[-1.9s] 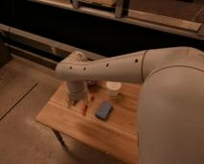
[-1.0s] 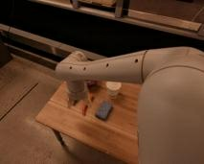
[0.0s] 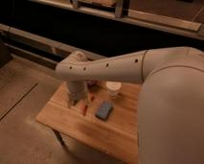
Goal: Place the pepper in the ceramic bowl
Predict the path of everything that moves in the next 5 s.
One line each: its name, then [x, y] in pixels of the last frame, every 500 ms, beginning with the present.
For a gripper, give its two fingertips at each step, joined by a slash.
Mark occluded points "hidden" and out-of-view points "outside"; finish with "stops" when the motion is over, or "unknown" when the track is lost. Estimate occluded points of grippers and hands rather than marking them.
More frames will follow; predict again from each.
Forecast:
red chili pepper: [87, 104] [87, 104] [87, 104] [87, 104] [87, 104] [87, 104] [87, 104] [87, 104] [87, 104] [86, 104] [84, 97]
robot's right gripper: [71, 108]/[91, 105] [69, 104]/[89, 103] [68, 94]/[87, 96] [81, 91]/[99, 93] [82, 90]/[100, 92] [82, 92]/[100, 94] [82, 96]/[99, 99] [80, 101]/[97, 103] [82, 101]/[98, 104] [83, 105]/[91, 106] [84, 99]/[85, 99]

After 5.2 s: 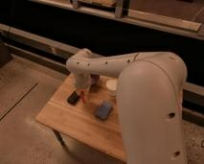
red chili pepper: [82, 93] [84, 88] [85, 84] [86, 79] [86, 75] [86, 70] [87, 71] [87, 73] [87, 75] stops
robot's right gripper: [83, 93]/[84, 93] [86, 83]/[87, 83] [87, 81]/[88, 81] [87, 77]/[89, 77] [87, 67]/[88, 67] [85, 68]/[87, 68] [87, 69]/[88, 69] [87, 71]/[88, 71] [87, 74]/[88, 74] [86, 76]/[88, 76] [81, 76]/[93, 76]

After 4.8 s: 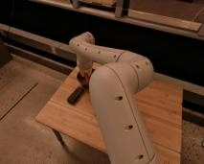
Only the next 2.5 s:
robot's right gripper: [83, 77]/[91, 76] [81, 76]/[93, 75] [81, 76]/[94, 75] [76, 66]/[90, 66] [75, 62]/[91, 62] [75, 62]/[90, 63]

